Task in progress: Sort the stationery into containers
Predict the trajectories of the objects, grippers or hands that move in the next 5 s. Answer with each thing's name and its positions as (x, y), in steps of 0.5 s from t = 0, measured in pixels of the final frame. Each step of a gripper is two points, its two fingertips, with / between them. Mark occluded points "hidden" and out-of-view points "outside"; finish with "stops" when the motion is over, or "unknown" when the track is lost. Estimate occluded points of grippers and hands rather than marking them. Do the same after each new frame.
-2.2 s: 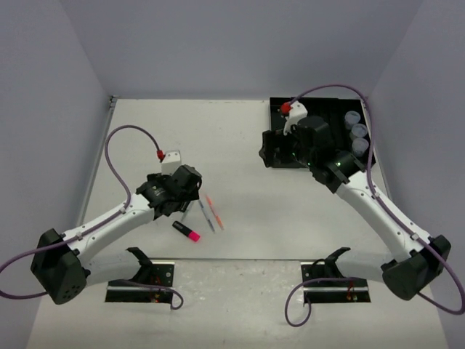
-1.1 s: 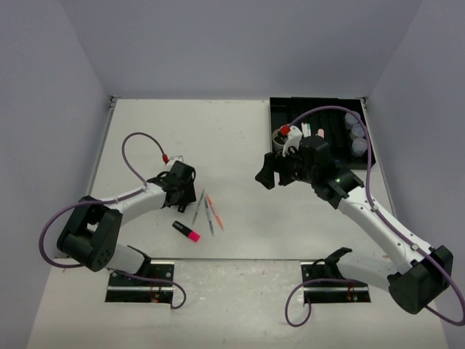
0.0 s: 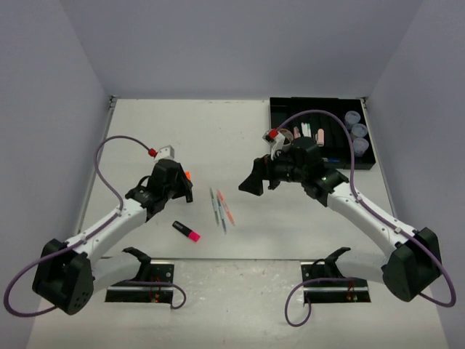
orange-capped black highlighter: (188, 187) (197, 180) (203, 177) (224, 165) (294, 124) hidden hidden (327, 136) stops
robot's left gripper: (185, 186)/(190, 184) (196, 177)/(200, 175) (202, 178)/(206, 176) (191, 178)/(209, 170) (150, 162)/(176, 160) (149, 180)/(176, 181) (151, 180)/(177, 181) (152, 180)/(178, 181) (152, 181)/(178, 182) (158, 202)/(181, 190) (172, 234)/(188, 223)
robot's right gripper: (239, 187)/(253, 177) (205, 199)/(215, 192) (200, 189)/(205, 187) (209, 185)/(211, 184) (326, 118)/(328, 119) (334, 133)/(336, 133) (329, 146)/(331, 145) (328, 144)/(333, 144) (328, 140)/(334, 140) (281, 128)/(301, 124) (260, 150)/(282, 144)

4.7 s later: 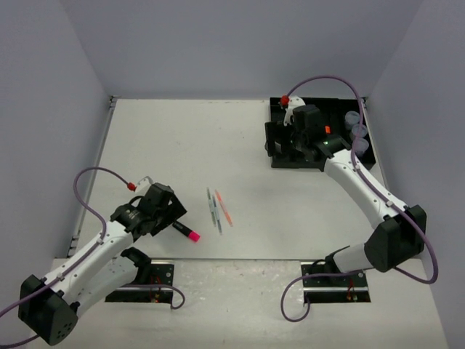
pink-capped black highlighter: (186, 231) (186, 231) (185, 231) (195, 208) (206, 188) (218, 180) (268, 154) (325, 126) (334, 128) (334, 134) (333, 136)
robot's left gripper: (164, 224)/(183, 210) (173, 236)/(187, 226) (182, 227)/(187, 225) (195, 192)/(199, 190) (203, 186)/(207, 184) (193, 186)/(213, 176) (141, 178)/(169, 168) (151, 185)/(180, 182) (157, 183)/(184, 182) stops
robot's right gripper: (266, 146)/(290, 140) (261, 149)/(283, 143) (250, 157)/(267, 147) (210, 203)/(218, 194) (203, 203)/(212, 198) (209, 194)/(211, 193) (296, 144)/(298, 144) (328, 132)/(330, 133) (336, 131)/(338, 131) (334, 140)/(336, 140) (332, 139)/(336, 138)

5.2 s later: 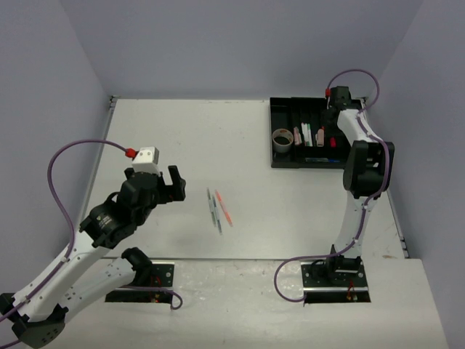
orange pen: (223, 208) (223, 208) (223, 208) (223, 208) (223, 208) (228, 204) (251, 179) (318, 128) hidden hidden hidden
robot's left gripper: (156, 182)/(184, 181) (156, 182)/(184, 181) (146, 183)/(174, 179) (147, 182)/(176, 179) (149, 181)/(178, 179) (149, 181)/(178, 179) (148, 181)/(177, 179) (149, 180)/(178, 178) stops
robot's right gripper: (331, 138)/(338, 137) (325, 136)/(333, 135) (245, 172)/(265, 163) (223, 206)/(233, 201) (221, 206)/(228, 202) (228, 203)/(229, 203) (244, 189)/(244, 189) (328, 117)/(328, 117) (342, 114)/(342, 114) (340, 117)/(342, 117) (335, 125)/(341, 123)

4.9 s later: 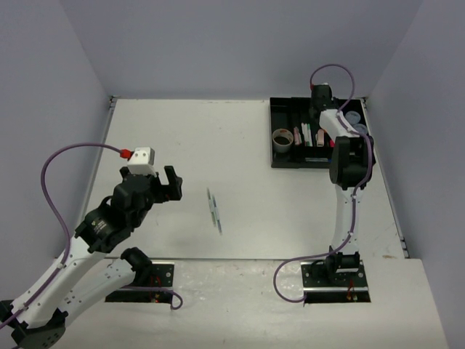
blue pen: (217, 215) (217, 215) (217, 215) (217, 215) (219, 215) (222, 214) (242, 192) (288, 161) hidden hidden hidden
green pen: (211, 207) (211, 207) (211, 207) (211, 207) (211, 207) (211, 207) (198, 217) (182, 233) (172, 243) (169, 246) (169, 246)
robot's right gripper: (336, 124)/(342, 121) (304, 110)/(312, 109) (220, 190)/(226, 187) (218, 208)/(223, 206) (216, 209)/(221, 207) (218, 210)/(222, 208) (231, 204)/(232, 203) (280, 151)/(281, 150) (328, 121)/(329, 121) (341, 120)/(342, 120) (338, 123)/(342, 121)

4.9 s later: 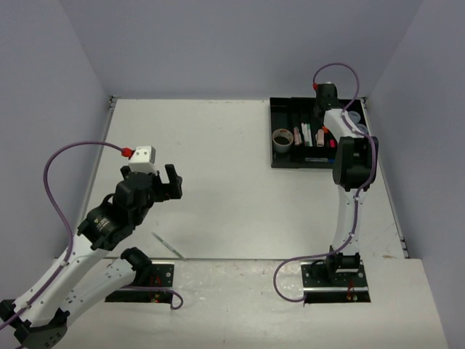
green pen: (169, 246) (169, 246) (169, 246) (169, 246) (169, 246) (169, 246) (169, 245) (173, 238) (187, 235) (215, 223) (268, 177)
robot's left gripper: (152, 179)/(180, 178) (151, 178)/(180, 178) (137, 177)/(166, 172) (130, 177)/(158, 170) (127, 177)/(155, 169) (122, 178)/(150, 169) (117, 179)/(145, 167) stops
robot's right gripper: (338, 123)/(342, 121) (321, 110)/(328, 108) (221, 143)/(235, 135) (197, 187)/(216, 176) (183, 211)/(198, 200) (174, 230)/(186, 219) (167, 254)/(177, 241) (170, 239)/(175, 233) (181, 230)/(181, 230) (211, 223)/(211, 223) (265, 170)/(265, 170)

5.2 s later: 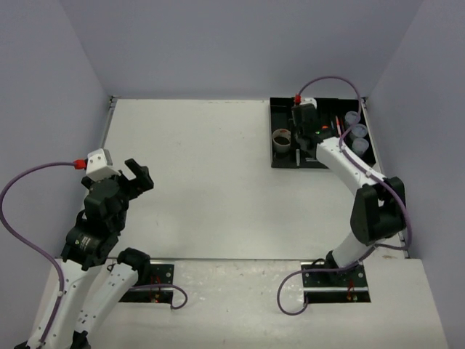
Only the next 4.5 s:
green pen: (297, 148) (322, 136) (339, 129) (340, 131) stops
robot's left gripper: (118, 178)/(146, 167) (122, 177)/(149, 168) (125, 177)/(152, 169) (125, 177)/(153, 168) (126, 176)/(154, 167) (138, 172)/(166, 167) (140, 166)/(169, 162) (137, 170)/(165, 165) (133, 168)/(162, 162) (133, 167)/(161, 162)
robot's right gripper: (298, 142)/(298, 142) (340, 118)/(340, 118) (341, 123)/(341, 123) (340, 125)/(347, 123) (321, 115)/(347, 113) (308, 155)/(337, 156) (324, 172)/(353, 176) (322, 176)/(350, 180) stops

